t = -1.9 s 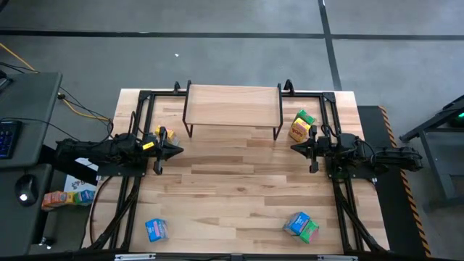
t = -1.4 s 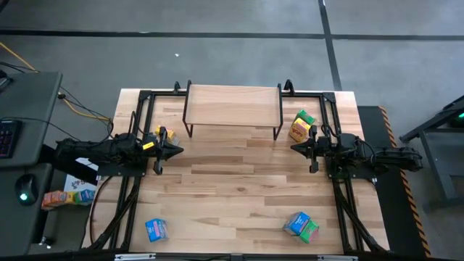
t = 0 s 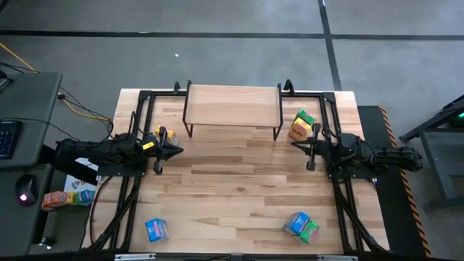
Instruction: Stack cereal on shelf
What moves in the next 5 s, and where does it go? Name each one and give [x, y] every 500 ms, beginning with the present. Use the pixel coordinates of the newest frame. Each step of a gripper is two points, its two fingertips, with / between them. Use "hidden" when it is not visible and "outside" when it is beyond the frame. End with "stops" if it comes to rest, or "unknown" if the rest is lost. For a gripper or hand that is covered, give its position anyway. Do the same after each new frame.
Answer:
robot's right gripper: [291, 144]/[291, 144] [302, 148]/[302, 148] [300, 124]/[300, 124] [302, 98]/[303, 97] [297, 127]/[308, 119] [296, 130]/[307, 122] [295, 131]/[306, 123] [294, 134]/[303, 124] stops

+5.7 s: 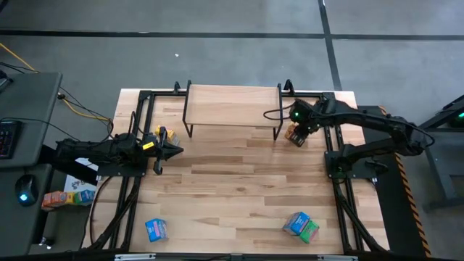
yellow cereal box: [296, 130] [282, 112] [269, 95] [265, 87] [269, 85] stops
robot's right gripper: [296, 132]/[299, 129] [304, 109]/[306, 106] [271, 91]/[272, 87] [263, 90]/[264, 86] [271, 88]/[272, 84] [272, 91]/[272, 87] [272, 89]/[273, 85] [272, 91]/[274, 81] [274, 88]/[276, 77] [274, 89]/[272, 78] [273, 88]/[272, 78]

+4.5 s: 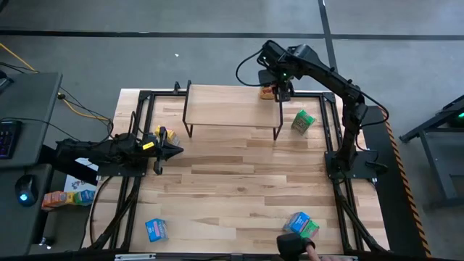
robot's right gripper: [274, 89]/[272, 78] [273, 88]/[272, 78] [269, 84]/[268, 73] [268, 77]/[271, 65] [278, 88]/[282, 77] [289, 118]/[292, 108] [298, 123]/[306, 116] [298, 120]/[306, 114] stops

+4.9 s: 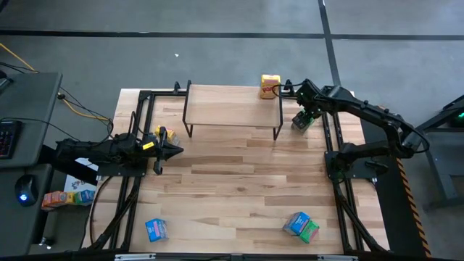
green cereal box: [302, 122] [302, 122] [303, 120] [303, 121] [303, 121] [296, 115] [284, 106] [272, 97] [241, 99] [249, 96] [249, 96]
robot's right gripper: [301, 118]/[308, 112] [300, 119]/[308, 112] [301, 125]/[311, 116] [298, 123]/[307, 115] [301, 120]/[306, 116] [302, 120]/[307, 116] [306, 115]/[309, 112] [291, 92]/[292, 89] [247, 98]/[249, 93] [253, 95]/[255, 91] [254, 96]/[256, 91]

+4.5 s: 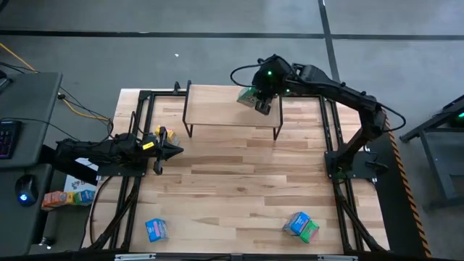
robot's right gripper: [253, 95]/[255, 91] [254, 96]/[256, 91] [254, 96]/[255, 92] [252, 96]/[254, 92] [249, 96]/[252, 87] [253, 84]/[256, 74] [266, 102]/[266, 98] [262, 108]/[262, 108] [259, 100]/[259, 100] [257, 97]/[257, 97] [253, 110]/[253, 110]

